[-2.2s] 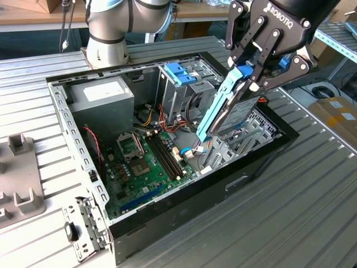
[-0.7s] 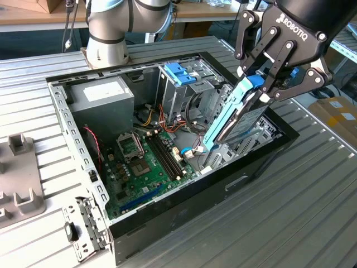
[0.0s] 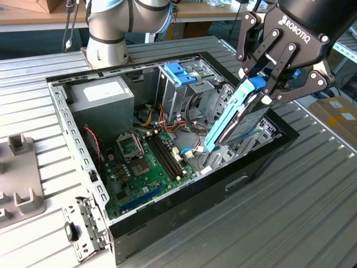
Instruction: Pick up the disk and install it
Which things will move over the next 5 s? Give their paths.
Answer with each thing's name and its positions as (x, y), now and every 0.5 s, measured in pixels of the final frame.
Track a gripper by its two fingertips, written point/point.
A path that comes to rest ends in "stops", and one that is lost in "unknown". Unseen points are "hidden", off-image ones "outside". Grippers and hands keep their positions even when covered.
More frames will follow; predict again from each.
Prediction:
hard disk in blue caddy: (252, 113) (253, 114) (255, 115) (258, 115) (260, 114) (263, 114) (266, 113) (268, 112) (271, 111) (273, 111) (274, 110)
gripper: (243, 95)/(255, 108) (244, 96)/(256, 109) (246, 97)/(257, 110) (247, 98)/(259, 111) (251, 97)/(263, 110) (253, 96)/(265, 109) (257, 95)/(268, 107) (259, 94)/(271, 106) (262, 93)/(273, 106) (264, 93)/(275, 105) (266, 92)/(277, 104)

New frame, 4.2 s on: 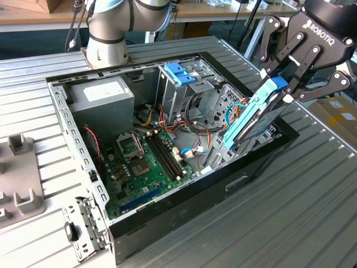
hard disk in blue caddy: (272, 111) (274, 111) (275, 110) (276, 110) (278, 110) (279, 109) (281, 108) (282, 107) (284, 107) stops
gripper: (262, 93)/(274, 105) (264, 92)/(276, 104) (266, 92)/(278, 104) (268, 91)/(279, 103) (269, 91)/(281, 103) (270, 90)/(282, 102) (272, 90)/(284, 102) (274, 89)/(285, 101) (276, 89)/(287, 100) stops

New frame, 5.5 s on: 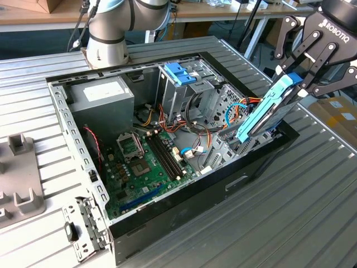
hard disk in blue caddy: (285, 106) (283, 105) (282, 105) (281, 105) (280, 106) (279, 107) (278, 107) (277, 108) (274, 107) (271, 107) (268, 106)
gripper: (277, 88)/(288, 99) (275, 87)/(286, 98) (273, 86)/(284, 98) (272, 87)/(283, 98) (272, 88)/(282, 99) (271, 89)/(282, 100) (270, 90)/(281, 101) (268, 90)/(279, 102) (266, 89)/(277, 101) (262, 88)/(272, 99) (260, 89)/(270, 100)

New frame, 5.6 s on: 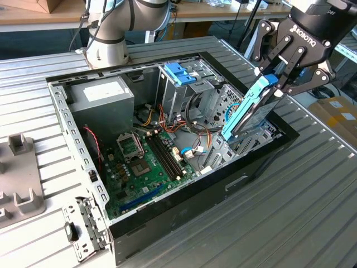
hard disk in blue caddy: (265, 106) (264, 107) (262, 109) (261, 110) (260, 112) (259, 113) (258, 114) (258, 115) (257, 116) (256, 117) (255, 118)
gripper: (257, 89)/(267, 100) (255, 90)/(265, 101) (254, 92)/(264, 103) (253, 95)/(263, 105) (252, 96)/(262, 107) (251, 98)/(261, 108) (251, 99)/(260, 109) (250, 100)/(259, 110) (249, 101)/(259, 112) (249, 102)/(258, 113) (248, 104)/(257, 114)

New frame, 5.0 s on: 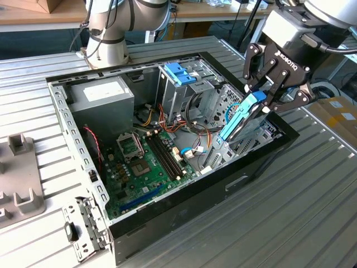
hard disk in blue caddy: (255, 118) (254, 119) (253, 121) (252, 122) (251, 123) (250, 124) (250, 124) (250, 124) (248, 126) (243, 131) (238, 137)
gripper: (248, 104)/(257, 114) (247, 105)/(256, 115) (246, 106)/(255, 116) (246, 107)/(255, 118) (245, 108)/(254, 119) (244, 110)/(253, 120) (244, 110)/(253, 120) (243, 109)/(254, 122) (243, 109)/(254, 122) (244, 107)/(255, 121) (245, 105)/(257, 118)

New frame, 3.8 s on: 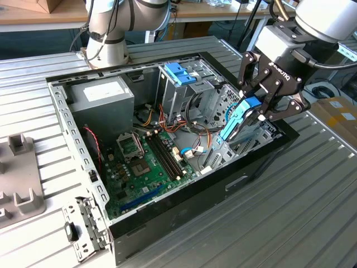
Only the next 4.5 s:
hard disk in blue caddy: (249, 124) (245, 129) (240, 135) (236, 140) (231, 145) stops
gripper: (243, 109)/(254, 122) (243, 108)/(254, 121) (244, 106)/(256, 119) (247, 101)/(259, 114) (248, 97)/(260, 111) (248, 98)/(260, 110) (253, 103)/(255, 106) (256, 104)/(257, 104) (258, 106)/(258, 106) (258, 109)/(258, 109)

